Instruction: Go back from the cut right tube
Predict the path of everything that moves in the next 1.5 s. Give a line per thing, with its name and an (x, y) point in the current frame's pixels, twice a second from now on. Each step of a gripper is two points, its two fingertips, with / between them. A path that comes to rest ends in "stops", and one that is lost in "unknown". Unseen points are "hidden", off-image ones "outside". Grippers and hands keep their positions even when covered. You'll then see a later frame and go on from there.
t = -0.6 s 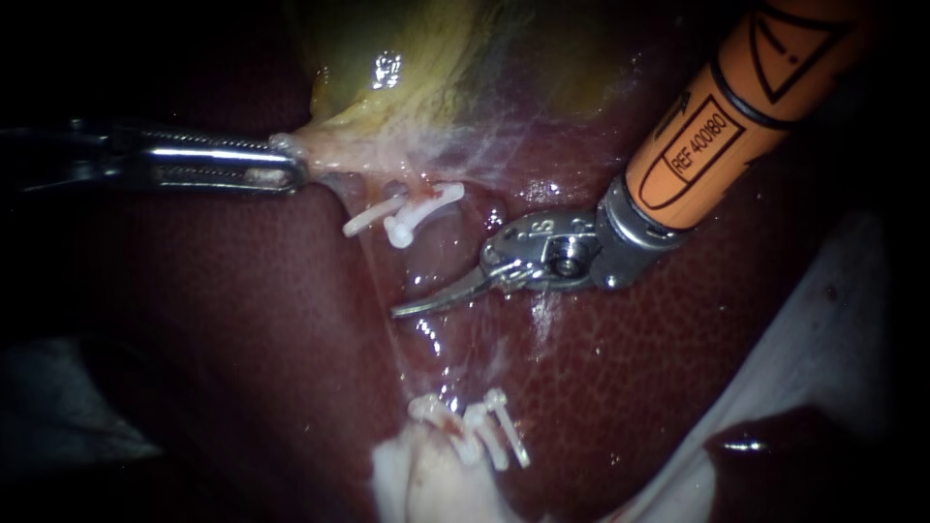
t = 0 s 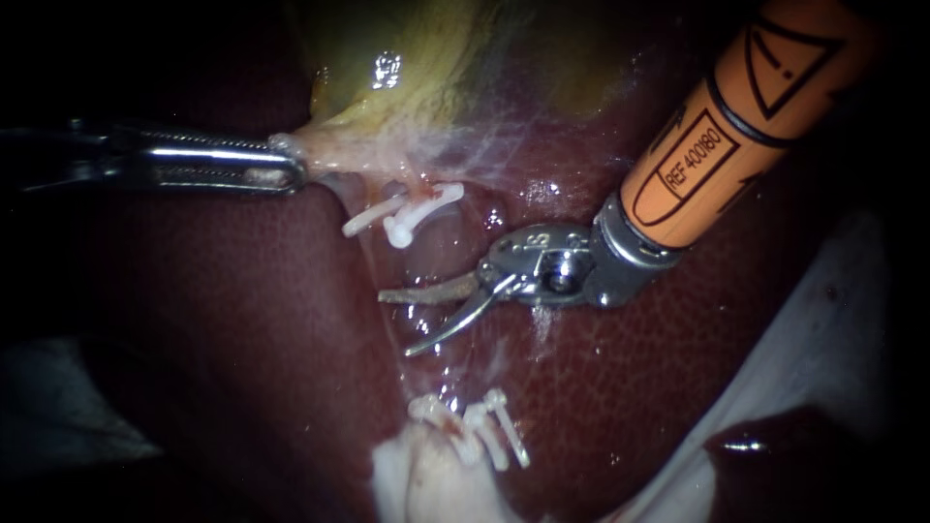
right gripper: (379, 296)/(405, 353) (449, 288)/(458, 350) (559, 254)/(558, 331) (584, 235)/(581, 320)

